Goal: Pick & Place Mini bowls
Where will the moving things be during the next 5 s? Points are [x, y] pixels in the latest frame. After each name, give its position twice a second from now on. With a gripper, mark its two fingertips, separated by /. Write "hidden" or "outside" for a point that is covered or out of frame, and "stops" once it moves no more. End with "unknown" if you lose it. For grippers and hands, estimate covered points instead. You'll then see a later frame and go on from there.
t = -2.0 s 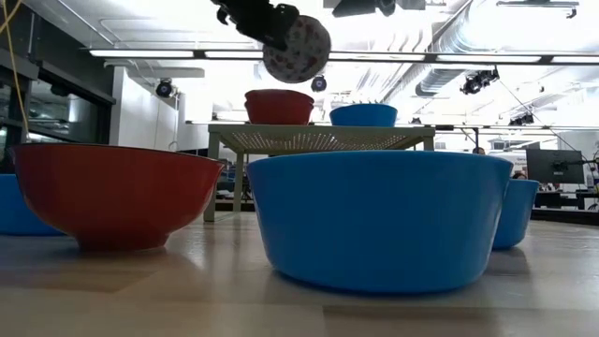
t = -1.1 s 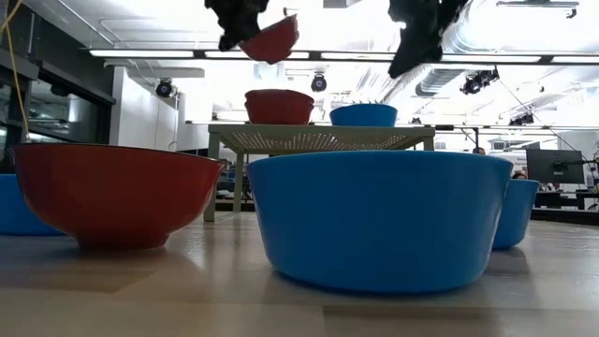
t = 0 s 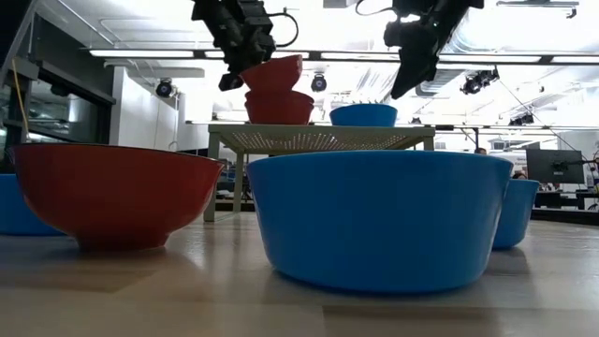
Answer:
red bowl with patterned interior: [272, 75] [275, 80] [277, 83] [278, 85] [280, 87] [275, 93] [276, 98] stops
robot's left gripper: [264, 93]/[265, 92] [265, 95]/[266, 95] [265, 96]/[265, 95] [263, 97]/[263, 96] [265, 100]/[265, 100] [256, 106]/[256, 105] [263, 106]/[265, 104] [263, 105]/[267, 101] [260, 107]/[268, 99] [268, 96]/[276, 88] [263, 82]/[268, 77]
robot's right gripper: [392, 97]/[394, 99] [392, 97]/[393, 99] [392, 97]/[393, 99] [392, 97]/[393, 99] [397, 99]/[398, 102] [397, 99]/[398, 102] [398, 100]/[400, 102] [401, 101]/[402, 103] stops

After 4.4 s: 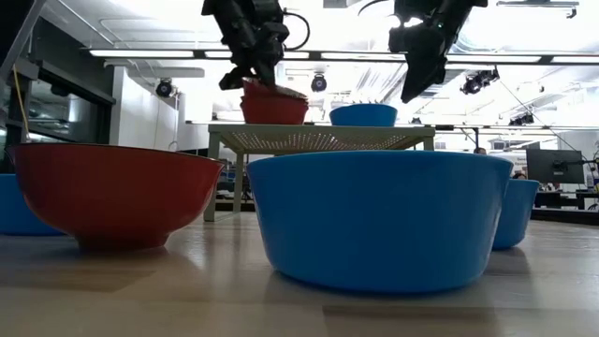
blue mini bowl: [25, 204] [25, 204] [25, 204] [25, 204] [25, 204] [25, 204] [25, 204] [25, 204] [25, 204] [25, 204] [68, 161]
robot's left gripper: [265, 103]/[273, 95] [263, 83]/[270, 77] [265, 76]/[269, 73] [262, 52]/[263, 51] [240, 62]/[239, 58] [188, 90]/[182, 80] [118, 121]/[111, 117] [66, 163]/[58, 160] [46, 191]/[41, 190] [43, 194]/[43, 194] [83, 153]/[83, 153]
robot's right gripper: [403, 102]/[404, 104] [405, 102]/[406, 105] [405, 90]/[406, 93] [415, 82]/[417, 85] [412, 79]/[415, 83] [420, 85]/[423, 88] [423, 83]/[424, 86] [429, 84]/[429, 88] stops

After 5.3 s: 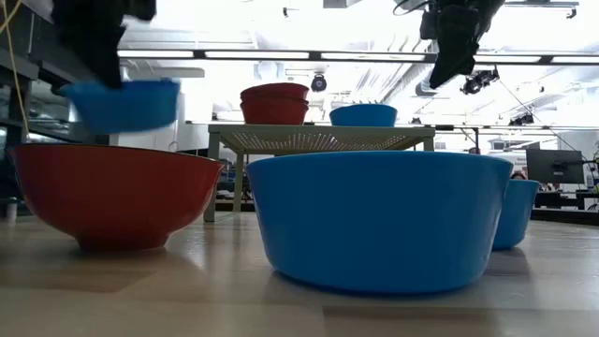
blue mini bowl: [123, 106] [201, 57] [280, 7] [320, 23] [315, 33] [315, 34] [316, 35] [319, 36] [324, 38] [329, 41] [344, 53]
robot's left gripper: [124, 92]/[124, 92] [195, 28]/[195, 28] [256, 12]/[256, 12] [294, 26]/[294, 26] [291, 29]/[291, 29] [292, 27]/[292, 27] [295, 26]/[295, 26] [296, 27]/[296, 27] [295, 29]/[295, 29] [302, 21]/[309, 25] outside/[303, 5]
robot's right gripper: [431, 85]/[431, 88] [420, 74]/[421, 79] [421, 76]/[421, 80] [409, 65]/[410, 70] [373, 29]/[374, 32] [350, 14]/[353, 19] [329, 21]/[338, 24] [336, 28]/[343, 28] [343, 29]/[343, 29] [342, 31]/[342, 31] [354, 47]/[354, 47]

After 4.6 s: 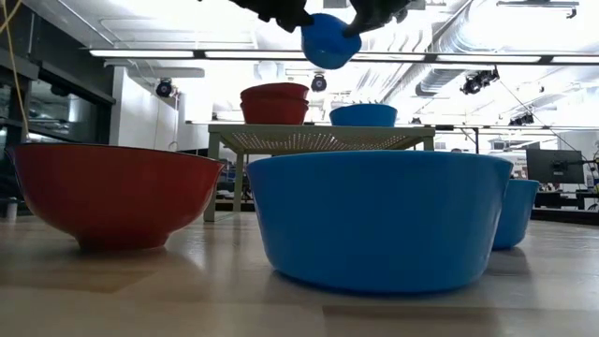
blue mini bowl: [330, 41] [347, 56] [364, 71] [363, 75] [359, 74] [358, 72] [362, 70] [364, 68] stops
robot's left gripper: [301, 18]/[309, 24] outside/[295, 1] [251, 23]/[252, 27] [225, 49]/[227, 47] [215, 73]/[218, 65] [211, 86]/[214, 77] [210, 84]/[214, 74] [210, 85]/[215, 74] [199, 81]/[204, 69] [199, 84]/[205, 71] [198, 75]/[202, 62]
robot's right gripper: [342, 33]/[342, 33] [362, 51]/[362, 51] [380, 81]/[380, 81] [374, 87]/[374, 87] [370, 85]/[370, 85] [368, 84]/[368, 84] [366, 81]/[366, 81] [371, 83]/[371, 83] stops

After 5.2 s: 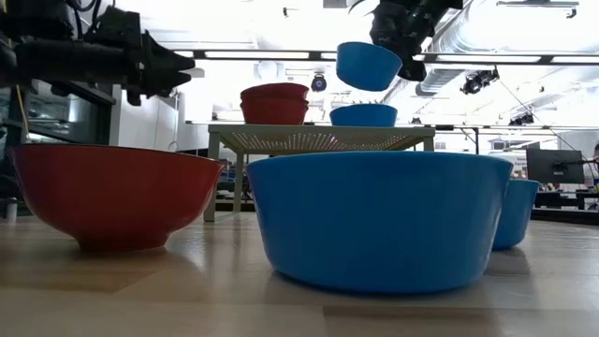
blue mini bowl: [368, 66] [368, 66] [371, 74] [374, 79] [377, 81] [377, 86] [364, 92] [358, 99] [355, 105] [363, 106] [366, 110]
blue mini bowl: [363, 117] [363, 117] [363, 117] [363, 117] [363, 117] [361, 117] [353, 117] [350, 118] [350, 117] [360, 115] [366, 116]
robot's left gripper: [191, 76]/[195, 63] [176, 78]/[180, 66] [176, 80]/[180, 68] stops
robot's right gripper: [373, 82]/[373, 82] [374, 82]/[374, 82] [378, 86]/[378, 86] [380, 94]/[380, 94] [382, 95]/[382, 95] [388, 100]/[388, 100] [373, 107]/[373, 107] [359, 101]/[359, 101] [372, 120]/[372, 120] [376, 121]/[376, 121] [374, 118]/[377, 122]

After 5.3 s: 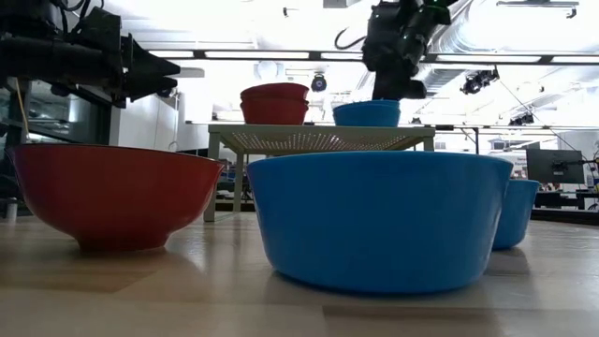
robot's left gripper: [178, 82]/[180, 70] [177, 83]/[180, 71] [177, 83]/[180, 71] [179, 74]/[180, 58] [160, 43]/[156, 26] [160, 49]/[152, 31] [159, 56]/[147, 41] [158, 68]/[145, 55] [155, 65]/[138, 51] stops
robot's right gripper: [373, 106]/[379, 113] [379, 81]/[380, 82] [390, 81]/[390, 81] [409, 63]/[409, 63] [410, 57]/[410, 57] [435, 57]/[435, 57] [475, 50]/[475, 50] [525, 103]/[526, 103] [491, 153]/[507, 160] [496, 190]/[512, 192] [502, 220]/[515, 223]

